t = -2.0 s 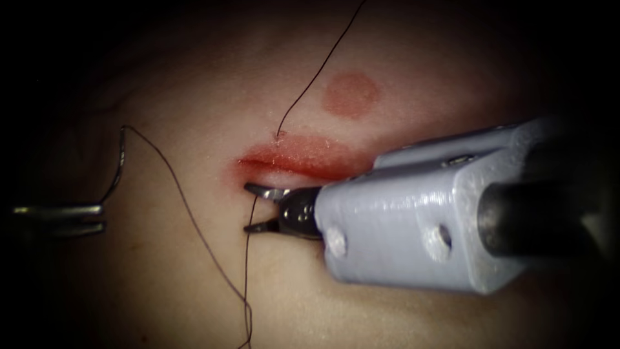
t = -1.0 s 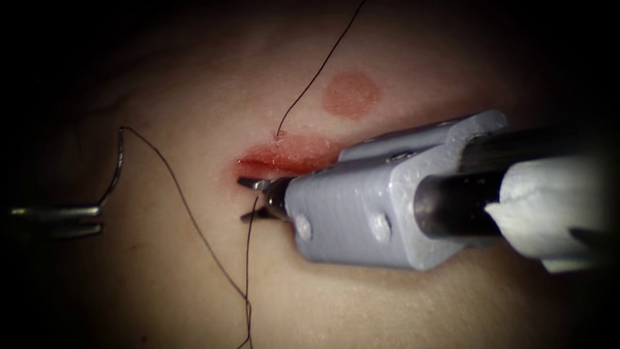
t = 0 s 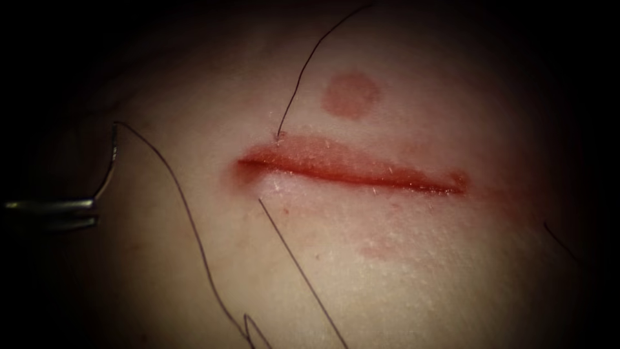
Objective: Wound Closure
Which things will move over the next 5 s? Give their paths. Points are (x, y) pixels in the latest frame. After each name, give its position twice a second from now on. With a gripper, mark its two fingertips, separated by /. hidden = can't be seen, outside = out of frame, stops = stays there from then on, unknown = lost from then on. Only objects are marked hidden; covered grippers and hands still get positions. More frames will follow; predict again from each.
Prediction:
black suture thread: (258, 213) (246, 207) (288, 208) (319, 206) (329, 210) (327, 216) (319, 204) (312, 192) (311, 182) (313, 174) (314, 168)
right gripper: outside outside outside outside outside outside outside (192, 98)/(162, 193) (275, 79)/(260, 151) (380, 54)/(382, 99) (449, 39)/(463, 64)

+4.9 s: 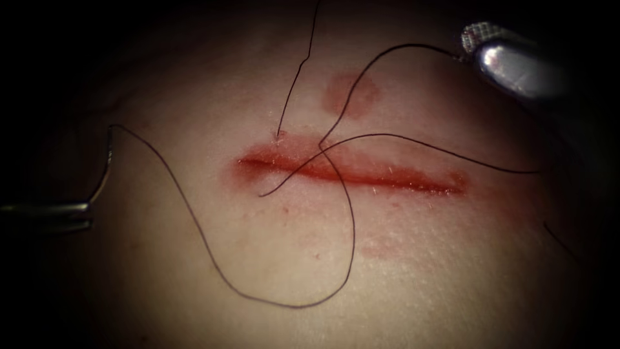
black suture thread: (315, 167) (310, 171) (292, 173) (282, 171) (283, 169) (284, 163) (287, 170) (296, 189) (306, 208) (312, 213) (321, 195)
right gripper: (463, 35)/(480, 57) (395, 57)/(395, 90) (287, 144)/(276, 193) (247, 185)/(235, 238) (268, 166)/(260, 211) (264, 174)/(264, 213) (272, 176)/(273, 181) outside outside outside (478, 207)/(474, 300)

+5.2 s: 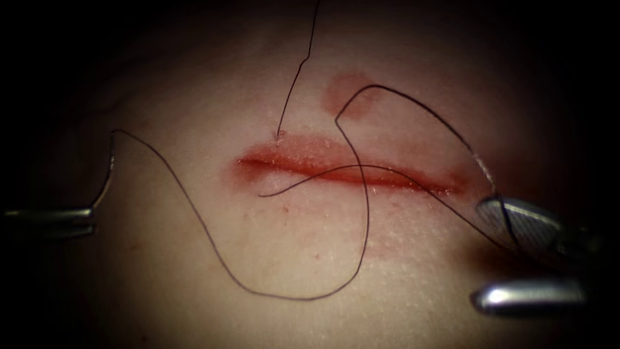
curved suture needle: (109, 172) (108, 172) (100, 171) (92, 178) (84, 184) (78, 190) stops
black suture thread: (326, 184) (327, 209) (325, 191) (317, 199) (309, 206) (302, 213) (303, 214) (304, 216) (311, 216) (327, 219) (339, 223)
left gripper: (92, 211)/(95, 229) (89, 211)/(92, 229) (81, 210)/(84, 228) (72, 216)/(75, 233) (63, 222)/(65, 239) (55, 227)/(57, 243) stops
right gripper: (478, 207)/(474, 300) outside outside outside outside (377, 266)/(369, 336) (383, 270)/(373, 326) (390, 275)/(376, 316) (469, 272)/(455, 311) (545, 269)/(532, 309) outside

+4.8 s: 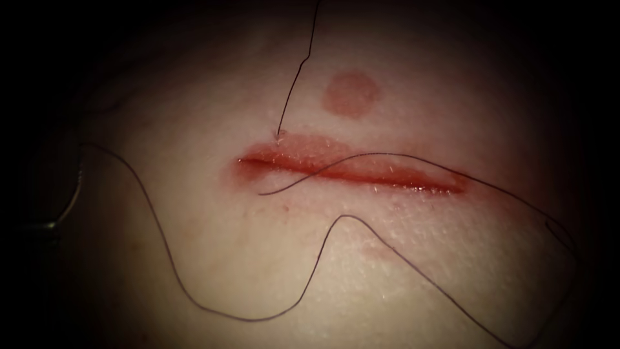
black suture thread: (339, 223) (340, 223) (340, 223) (340, 223) (340, 223) (340, 223) (340, 221) (328, 225) (311, 235) (292, 246) (273, 257)
right gripper: outside outside outside (277, 112)/(268, 166) (269, 151)/(266, 197) (266, 174)/(267, 215) (273, 170)/(274, 209) (301, 197)/(303, 210) outside outside outside

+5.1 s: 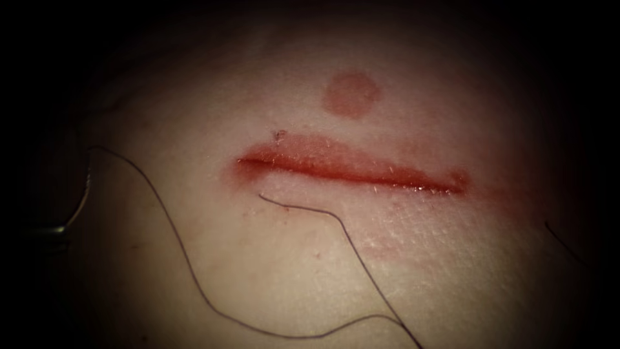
curved suture needle: (85, 191) (86, 191) (94, 195) (104, 200) stops
black suture thread: (269, 259) (297, 252) (291, 253) (278, 256) (271, 258) stops
left gripper: (65, 230)/(68, 246) (66, 230)/(69, 246) (74, 234)/(77, 250) (85, 239)/(87, 256) stops
right gripper: outside (562, 339)/(556, 348) (461, 229)/(450, 254) (336, 92)/(318, 135) (288, 60)/(271, 105) (290, 98)/(279, 134) (285, 114)/(277, 143) (279, 121)/(272, 145) (279, 120)/(272, 144) (281, 111)/(272, 138) (283, 102)/(273, 132)

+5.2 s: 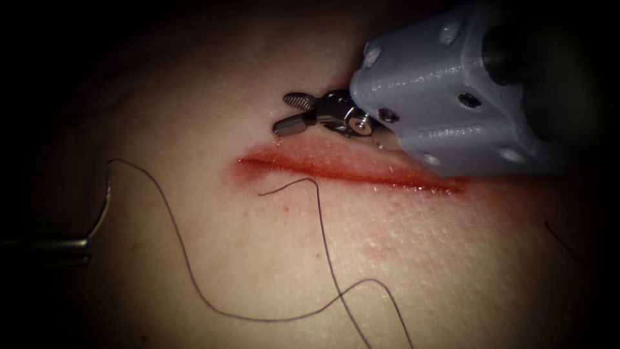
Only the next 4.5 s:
curved suture needle: (107, 202) (107, 202) (105, 202) (105, 203) (105, 203) (104, 203) (104, 203) (107, 208) (124, 225) (123, 225)
left gripper: (88, 242)/(90, 259) (88, 242)/(90, 259) (88, 243)/(89, 259) (87, 243)/(89, 260) (86, 243)/(88, 260) (86, 243)/(88, 260) (86, 244)/(88, 260) (89, 248)/(91, 264) (108, 263)/(110, 279) (107, 264)/(109, 279)
right gripper: (284, 99)/(273, 129) (275, 117)/(265, 147) (276, 130)/(272, 143) (286, 120)/(285, 125) (282, 117)/(277, 137) (274, 127)/(269, 147) (288, 127)/(286, 133) (349, 96)/(345, 107) (332, 121)/(318, 153) (272, 170)/(264, 208)

